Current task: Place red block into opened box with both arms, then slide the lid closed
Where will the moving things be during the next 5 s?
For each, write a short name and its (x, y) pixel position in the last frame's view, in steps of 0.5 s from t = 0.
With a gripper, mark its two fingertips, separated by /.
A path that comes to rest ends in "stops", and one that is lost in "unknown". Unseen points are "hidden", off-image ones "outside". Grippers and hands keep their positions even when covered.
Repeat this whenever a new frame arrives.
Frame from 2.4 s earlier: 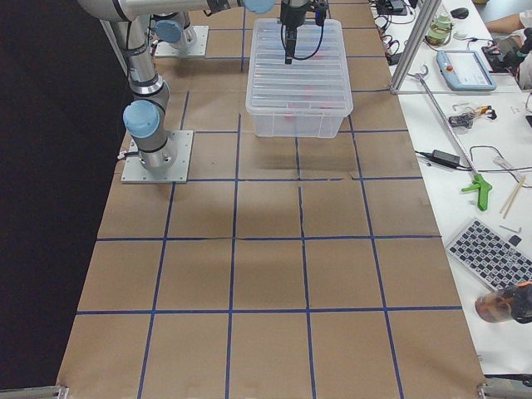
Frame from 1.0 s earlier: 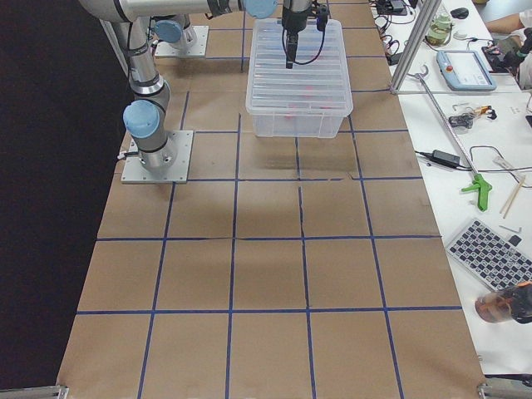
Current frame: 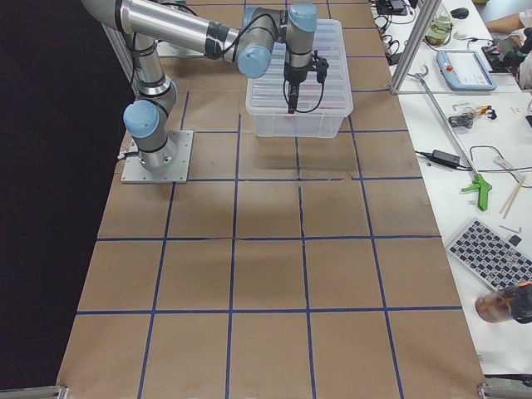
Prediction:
clear ribbed plastic lid: (299, 66) (299, 66) (299, 66) (299, 71) (299, 77) (298, 84) (298, 90) (298, 95) (298, 100) stops
robot's left gripper: outside outside outside outside outside outside outside outside (307, 0)/(291, 2) (310, 16)/(293, 16) (305, 26)/(289, 27)
robot's right gripper: (292, 95)/(291, 113) (287, 106)/(286, 123) (285, 110)/(285, 127) (286, 117)/(285, 135) (285, 127)/(286, 146) (284, 134)/(285, 153) (282, 143)/(283, 163) (279, 151)/(280, 172) (279, 152)/(280, 173) (279, 148)/(280, 168) (287, 123)/(288, 142)

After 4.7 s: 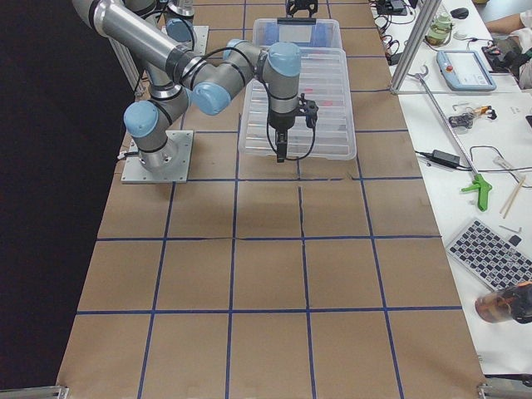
robot's left gripper: (308, 21)/(292, 21) (304, 29)/(288, 30) (302, 33)/(288, 33) (299, 32)/(293, 32) (300, 20)/(294, 20) (300, 5)/(293, 5) (300, 17)/(293, 17) (300, 39)/(293, 39) (298, 50)/(291, 50) (296, 55)/(289, 55) (296, 61)/(290, 61)
robot's right gripper: (281, 141)/(281, 161) (292, 106)/(292, 124) (301, 66)/(298, 83) (298, 45)/(294, 62) (289, 51)/(285, 68) stops

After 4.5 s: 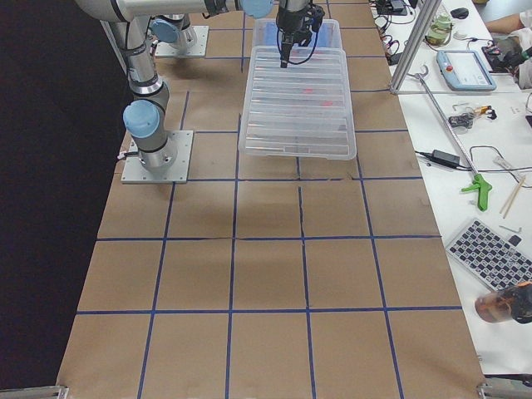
robot's left gripper: (296, 56)/(290, 56) (297, 61)/(290, 61) (299, 63)/(291, 63) (306, 54)/(289, 54) (304, 31)/(286, 31) (298, 6)/(279, 8) outside outside outside outside outside
robot's right gripper: (286, 51)/(284, 67) (287, 53)/(284, 69) (287, 53)/(284, 69) (288, 52)/(285, 69) (290, 53)/(286, 69) (293, 61)/(290, 78) (296, 84)/(296, 103) (296, 112)/(297, 132) (292, 147)/(293, 169) (282, 168)/(281, 189) (279, 166)/(278, 188)

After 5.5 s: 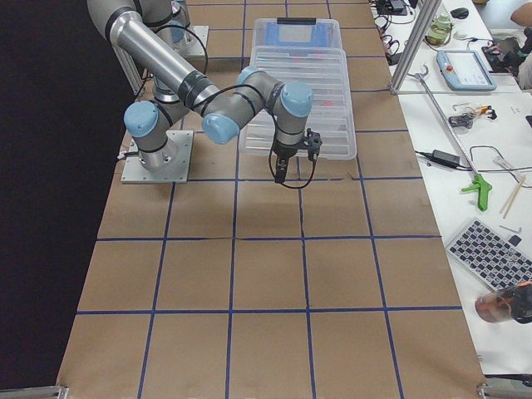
clear ribbed plastic lid: (298, 101) (298, 97) (298, 92) (298, 86) (299, 80) (300, 74) (300, 69) stops
robot's right gripper: (281, 160)/(278, 182) (279, 153)/(274, 175) (279, 149)/(275, 170) (279, 140)/(274, 161) (280, 131)/(277, 152) (281, 125)/(278, 145) (282, 118)/(279, 138) (283, 112)/(280, 132) (288, 110)/(287, 129) (299, 83)/(298, 101) (300, 54)/(299, 71)

